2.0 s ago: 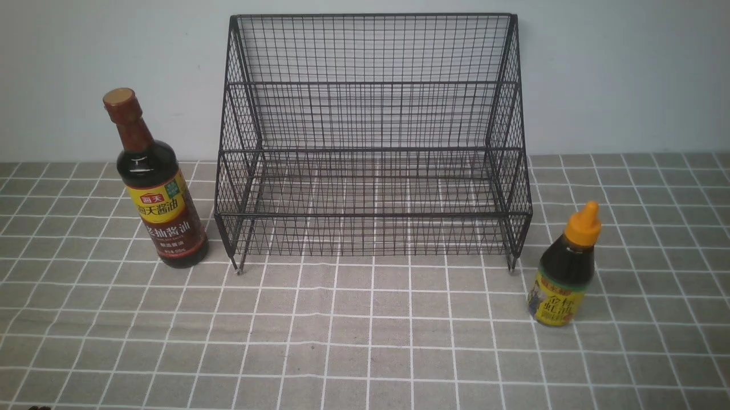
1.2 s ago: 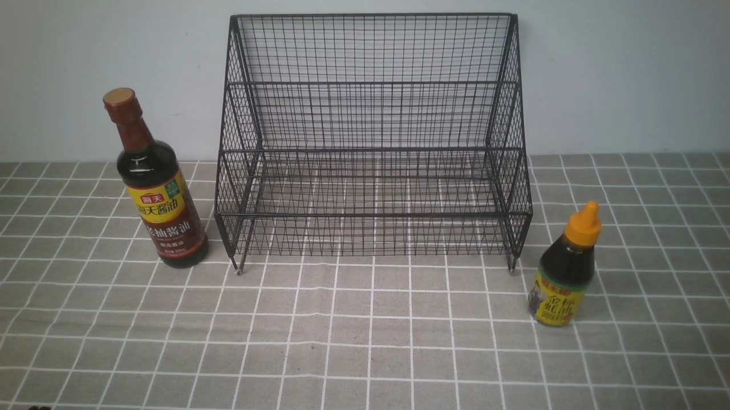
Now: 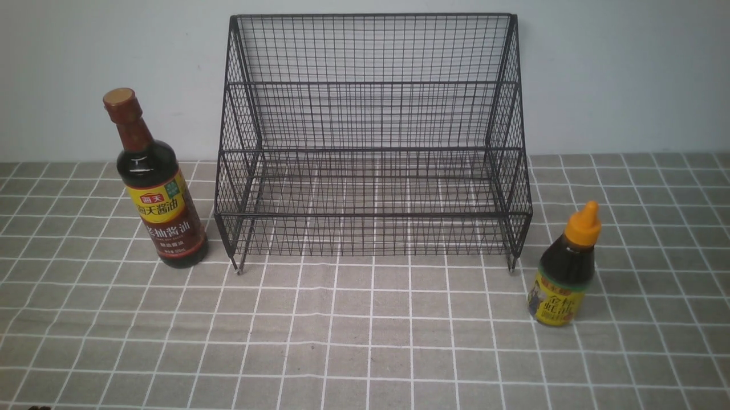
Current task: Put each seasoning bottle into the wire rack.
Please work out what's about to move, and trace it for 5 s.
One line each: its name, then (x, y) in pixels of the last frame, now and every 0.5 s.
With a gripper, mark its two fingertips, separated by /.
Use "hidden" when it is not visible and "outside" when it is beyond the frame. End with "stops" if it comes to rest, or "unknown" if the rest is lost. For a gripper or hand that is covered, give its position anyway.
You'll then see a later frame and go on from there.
small orange-capped sauce bottle: (565, 270) (565, 270) (565, 270) (542, 224) (515, 167) (473, 129) (463, 170) (459, 187) stops
robot's right gripper: outside (660, 208)/(661, 208) (575, 212)/(620, 201) (564, 243)/(590, 235) (598, 125)/(630, 116) (474, 98)/(499, 88) (449, 164)/(472, 154) (483, 111)/(529, 94) outside outside outside

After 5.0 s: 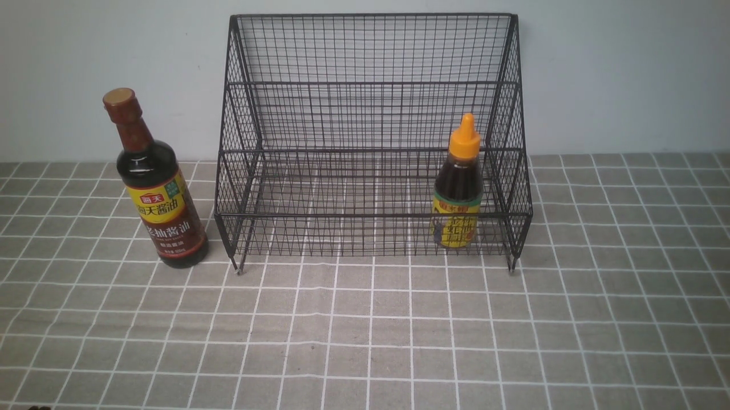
tall brown-capped soy sauce bottle: (157, 188) (157, 188) (157, 188) (157, 188) (157, 188) (157, 188) (157, 188) (157, 188) (151, 188) (142, 188) (152, 111)
robot's left gripper: outside outside outside outside outside outside outside outside/(47, 68) (65, 72)/(127, 67) (108, 90)/(133, 89) outside

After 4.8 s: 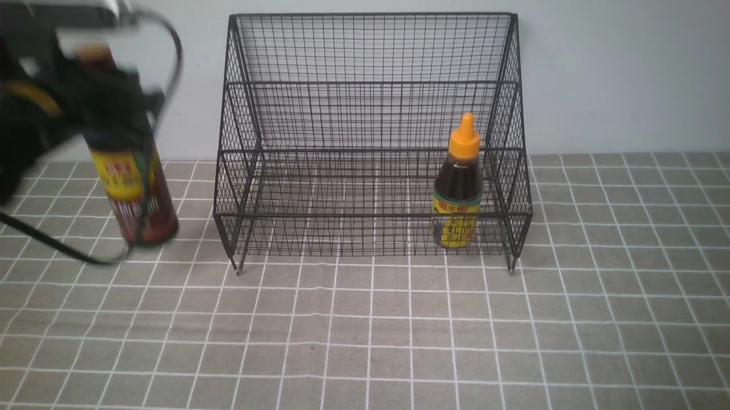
tall brown-capped soy sauce bottle: (125, 157) (192, 42) (252, 63) (262, 82) (272, 105) (276, 121) stops
robot's left gripper: (72, 36)/(102, 37) outside outside outside outside (253, 12)/(283, 14) outside outside outside outside outside

